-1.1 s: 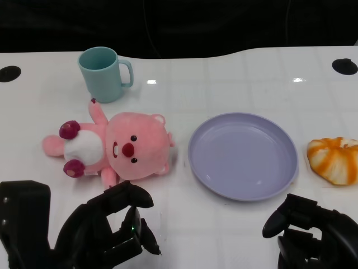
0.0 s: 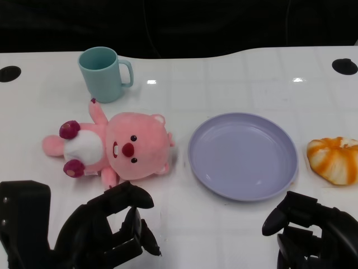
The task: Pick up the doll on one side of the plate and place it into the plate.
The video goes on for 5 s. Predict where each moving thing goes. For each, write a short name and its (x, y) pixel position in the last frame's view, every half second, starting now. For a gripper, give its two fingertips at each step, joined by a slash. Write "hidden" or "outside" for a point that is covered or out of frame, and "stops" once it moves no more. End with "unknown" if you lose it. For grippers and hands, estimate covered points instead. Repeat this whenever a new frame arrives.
left gripper: (135, 207)/(153, 206) (135, 201)/(154, 197) (135, 187)/(149, 175) (132, 172)/(136, 136) (114, 166)/(120, 113) (96, 160)/(104, 90) (94, 165)/(107, 108) (95, 165)/(107, 119) (94, 161)/(103, 124) (93, 161)/(102, 127) (94, 165)/(101, 128)

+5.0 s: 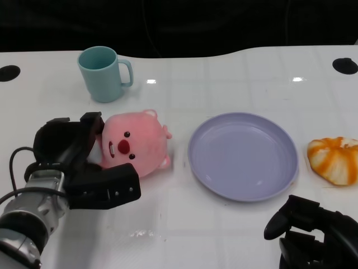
pink plush doll: (109, 146) (111, 142) (124, 122) (176, 112) (227, 122) (240, 127) (244, 145) (240, 146) stops
left gripper: (94, 165)/(101, 128) (97, 161)/(102, 121) (107, 141)/(114, 100) (157, 128)/(164, 89) (205, 137)/(215, 101) (219, 138)/(230, 99) (222, 143)/(240, 90) (218, 142)/(227, 83) (215, 142)/(215, 82) (190, 141)/(199, 95) (151, 149)/(174, 134)

